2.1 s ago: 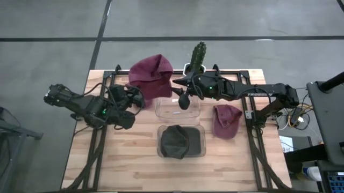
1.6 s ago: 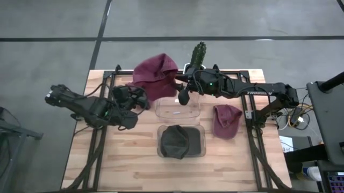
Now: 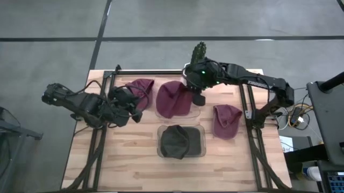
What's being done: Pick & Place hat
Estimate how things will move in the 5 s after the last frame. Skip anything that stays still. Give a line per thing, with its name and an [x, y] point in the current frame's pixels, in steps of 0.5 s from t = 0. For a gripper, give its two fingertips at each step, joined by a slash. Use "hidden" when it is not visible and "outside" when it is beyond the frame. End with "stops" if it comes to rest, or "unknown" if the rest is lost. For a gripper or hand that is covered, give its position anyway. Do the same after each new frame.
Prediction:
maroon cap: [174, 99] [175, 104] [175, 106] [175, 106] [177, 106] stops
robot's right gripper: [184, 90]/[184, 90] [180, 93]/[180, 93] [178, 95]/[178, 95] [180, 96]/[180, 96] [179, 97]/[179, 96] [182, 100]/[182, 97] [184, 98]/[183, 94] [187, 99]/[186, 96] [198, 109]/[198, 105] [212, 117]/[214, 114] [227, 121]/[231, 119]

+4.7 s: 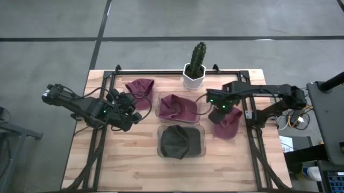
maroon cap: [227, 121] [227, 121] [227, 121] [227, 121] [227, 121] [224, 120] [222, 119] [223, 120] [223, 119] [222, 118] [221, 115]
robot's right gripper: [219, 118]/[221, 116] [233, 125]/[237, 125] [236, 126]/[240, 126] [236, 127]/[240, 127] [237, 129]/[241, 129] [231, 130]/[235, 130] [229, 133]/[233, 133] [228, 131]/[233, 131] [227, 130]/[231, 132] [225, 127]/[228, 128] [225, 124]/[225, 124]

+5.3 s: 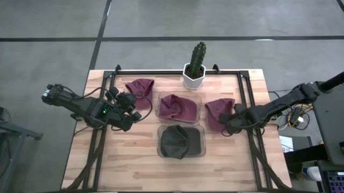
maroon cap: [220, 114] [215, 107] [204, 103] [193, 100] [182, 101] [178, 104] stops
robot's left gripper: [136, 96]/[137, 98] [137, 97]/[138, 98] [140, 97]/[141, 99] [140, 99]/[142, 100] [140, 100]/[142, 101] [140, 100]/[142, 101] [140, 101]/[142, 102] [140, 102]/[141, 103] [138, 97]/[140, 98] stops
robot's right gripper: [229, 120]/[230, 120] [230, 111]/[230, 111] [228, 97]/[228, 97] [210, 93]/[210, 92] [196, 90]/[196, 90] [190, 91]/[190, 91] [187, 94]/[187, 94] [186, 96]/[186, 96] [185, 97]/[185, 97] [187, 99]/[187, 98] [189, 97]/[190, 96]

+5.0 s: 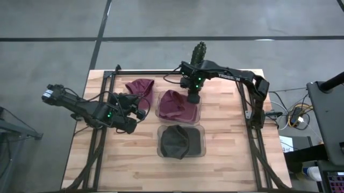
robot's left gripper: [138, 97]/[140, 98] [138, 97]/[140, 98] [138, 97]/[140, 98] [138, 97]/[140, 98] [139, 97]/[140, 98] [139, 97]/[141, 98] [139, 97]/[141, 98] [139, 98]/[141, 99] [140, 97]/[141, 98] [149, 98]/[150, 98] [152, 102]/[153, 102]
robot's right gripper: [189, 97]/[190, 96] [196, 108]/[195, 107] [198, 110]/[198, 109] [202, 104]/[202, 103] [204, 103]/[205, 102] [203, 99]/[203, 99] [201, 98]/[201, 98] [200, 94]/[200, 94] [204, 83]/[205, 82] [215, 81]/[215, 80] [211, 83]/[212, 82]

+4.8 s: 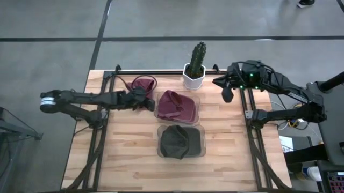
robot's left gripper: [151, 99]/[153, 100] [152, 102]/[153, 102] [154, 105]/[156, 106] [155, 108]/[156, 109] [155, 111]/[156, 111] [155, 110]/[156, 111] [151, 111]/[153, 112] [149, 112]/[150, 112] [139, 104]/[141, 105] [129, 94]/[131, 94] [126, 88]/[128, 88]
robot's right gripper: [212, 82]/[213, 81] [211, 84]/[211, 83] [211, 84]/[211, 83] [211, 84]/[211, 83] [213, 89]/[214, 88] [209, 104]/[210, 103] [205, 106]/[206, 105] [202, 103]/[203, 102] [210, 99]/[211, 99] [216, 90]/[217, 89] [216, 90]/[217, 90]

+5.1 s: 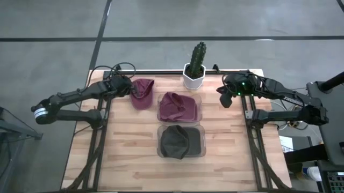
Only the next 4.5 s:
maroon cap: [141, 94] [141, 94] [141, 94] [141, 94] [141, 94] [141, 94] [141, 94] [140, 95] [141, 91] [142, 79]
robot's left gripper: [126, 88]/[128, 88] [126, 88]/[128, 88] [126, 89]/[128, 88] [124, 88]/[131, 87] [124, 84]/[131, 84] [124, 89]/[131, 89] [129, 91]/[136, 92] [132, 95]/[132, 95] [128, 89]/[129, 89] [129, 77]/[129, 77]
robot's right gripper: [216, 91]/[217, 90] [214, 96]/[214, 95] [215, 97]/[215, 96] [215, 97]/[215, 96] [215, 97]/[215, 96] [215, 97]/[215, 96] [215, 97]/[215, 96] [215, 97]/[215, 96] [215, 97]/[215, 96] [205, 93]/[205, 92]

